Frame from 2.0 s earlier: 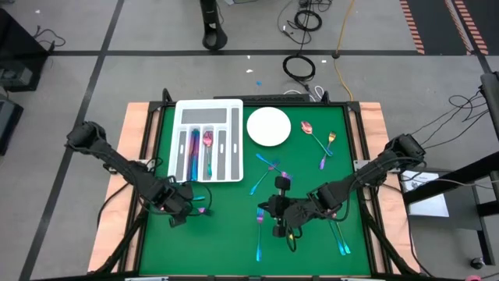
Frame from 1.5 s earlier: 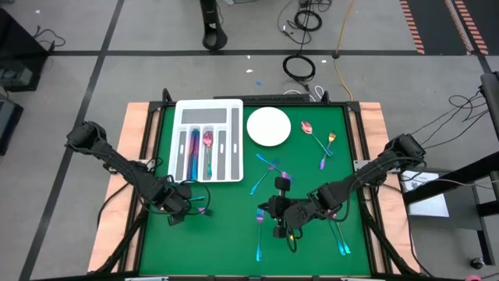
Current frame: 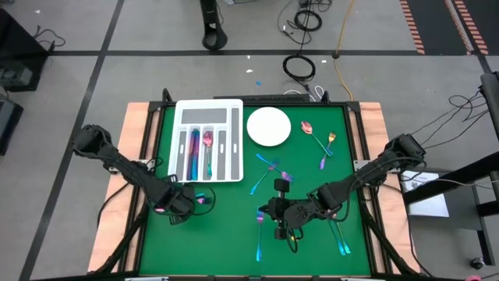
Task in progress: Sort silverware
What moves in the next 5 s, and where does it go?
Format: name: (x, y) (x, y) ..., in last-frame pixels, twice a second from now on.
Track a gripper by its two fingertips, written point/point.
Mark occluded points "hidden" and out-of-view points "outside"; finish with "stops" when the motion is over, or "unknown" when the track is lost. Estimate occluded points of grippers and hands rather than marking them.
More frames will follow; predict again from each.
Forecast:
iridescent spoon: (180, 203) (186, 201) (196, 197) (202, 184) (204, 164) (203, 148) (207, 147) (207, 150) stops
robot's left gripper: (179, 201)/(179, 201) (186, 205)/(186, 206) (198, 199)/(198, 200) (204, 185)/(203, 186) (203, 161)/(202, 161) (203, 142)/(202, 142) (207, 146)/(206, 146) (207, 151)/(206, 151) (211, 149)/(208, 149) (211, 146)/(207, 147) (219, 147)/(214, 149)
robot's right gripper: (259, 209)/(259, 209) (259, 209)/(259, 209) (259, 209)/(259, 209) (258, 207)/(258, 207) (257, 193)/(257, 193) (261, 180)/(261, 180) (266, 172)/(266, 172) stops

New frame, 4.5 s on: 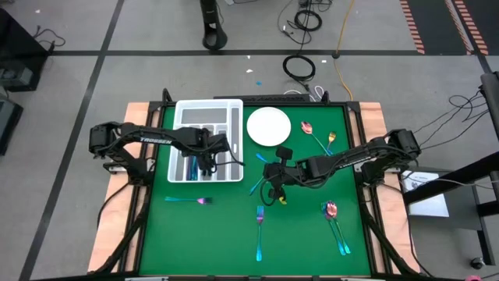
iridescent spoon: (339, 227) (339, 227) (339, 227) (339, 227) (339, 227) (339, 227) (339, 227) (339, 227) (341, 226) (339, 224) (325, 214)
robot's left gripper: (211, 146)/(207, 147) (219, 147)/(214, 149) (225, 154)/(224, 160) (227, 183)/(225, 189) (229, 194)/(227, 200) (239, 187)/(239, 194) (250, 182)/(249, 188) stops
robot's right gripper: (265, 171)/(265, 171) (265, 171)/(265, 171) (270, 174)/(270, 174) (277, 190)/(277, 190) (302, 215)/(302, 215) (326, 226)/(326, 226) (333, 223)/(334, 221) (334, 223)/(338, 220) (336, 223)/(340, 220) (339, 219)/(339, 219) (327, 205)/(327, 205)

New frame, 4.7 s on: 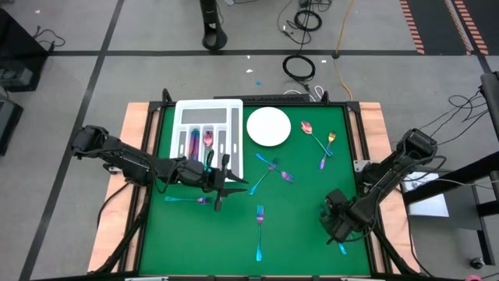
iridescent spoon: (337, 222) (317, 209) (293, 200) (277, 193) (270, 187) (266, 181) (265, 180) (264, 178) (264, 173) (251, 162) (225, 146)
robot's left gripper: (249, 184)/(248, 190) (250, 185)/(248, 191) (259, 189)/(258, 196) (269, 193)/(268, 199) (270, 184)/(270, 190) (269, 177)/(269, 183) (268, 173)/(269, 179) (268, 176)/(268, 177) (268, 173)/(268, 173) (256, 163)/(256, 163) (225, 148)/(225, 148)
robot's right gripper: (339, 213)/(339, 213) (313, 200)/(313, 200) (292, 194)/(292, 194) (275, 190)/(275, 190) (268, 182)/(268, 182) (268, 176)/(268, 176) (267, 175)/(267, 175) (266, 176)/(266, 175) (265, 184)/(270, 178) (269, 199)/(274, 191) (276, 194)/(281, 185)

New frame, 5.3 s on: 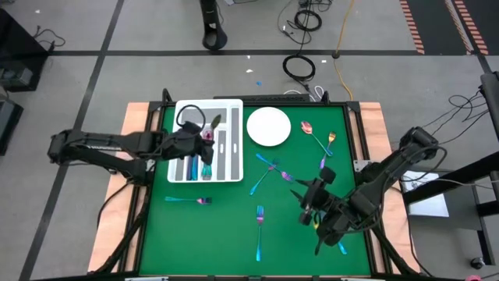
iridescent spoon: (211, 138) (208, 142) (206, 146) (206, 148) (207, 150) stops
robot's left gripper: (214, 142)/(214, 142) (210, 146)/(210, 146) (206, 148)/(206, 148) (208, 151)/(208, 151) (209, 152)/(209, 152) (209, 152)/(209, 152) (207, 154)/(212, 154) (213, 138)/(216, 139) (225, 139)/(228, 145) (227, 149)/(229, 156) (227, 149)/(229, 156)
robot's right gripper: (291, 189)/(295, 181) (293, 187)/(298, 179) (293, 187)/(298, 179) (292, 187)/(297, 179) (292, 187)/(296, 179) (292, 188)/(296, 179) (292, 188)/(296, 179) (292, 187)/(296, 179) (289, 178)/(295, 171) (309, 150)/(316, 146) (309, 134)/(315, 129)

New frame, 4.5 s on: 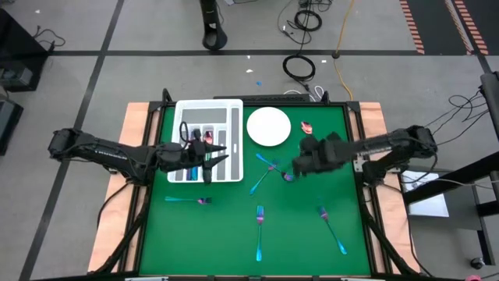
iridescent spoon: (316, 138) (316, 138) (316, 138) (316, 138) (316, 138) (317, 137) (314, 131) (287, 137) (274, 142) (259, 147) (251, 151)
robot's left gripper: (227, 149)/(229, 156) (227, 149)/(229, 156) (227, 149)/(229, 156) (227, 149)/(229, 156) (227, 149)/(229, 156) (227, 149)/(229, 156) (228, 147)/(230, 154) (240, 144)/(243, 149) (250, 147)/(253, 150) stops
robot's right gripper: (309, 150)/(316, 146) (309, 134)/(315, 129) (313, 139)/(319, 134) (311, 141)/(316, 137) (314, 142)/(318, 139) (318, 140)/(318, 140) (313, 132)/(313, 132) (288, 140)/(288, 140) (272, 151)/(272, 151) (262, 151)/(262, 151) (254, 152)/(254, 152)

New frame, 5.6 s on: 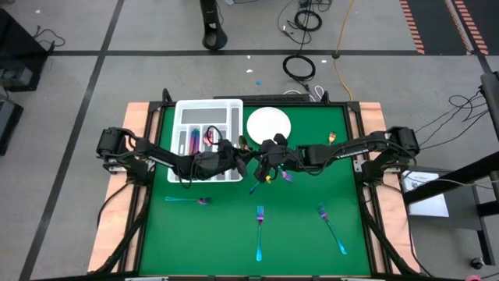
iridescent spoon: (249, 152) (251, 154) (253, 156) (243, 170) (235, 189) (236, 200) (238, 201) (239, 199) stops
robot's left gripper: (253, 149)/(256, 152) (255, 151)/(256, 152) (257, 154)/(257, 154) (248, 162)/(248, 162) (238, 190)/(238, 190) (240, 198)/(240, 198) (242, 201)/(242, 201) (243, 201)/(243, 201) (244, 200)/(244, 200) (244, 195)/(245, 199) (245, 194)/(245, 195)
robot's right gripper: (253, 155)/(253, 155) (252, 155)/(252, 155) (257, 157)/(260, 152) (266, 170)/(269, 164) (256, 202)/(256, 194) (250, 199)/(251, 191) (241, 195)/(243, 184) (237, 192)/(239, 183) (239, 186)/(239, 185) (243, 182)/(243, 182) (245, 179)/(245, 179)

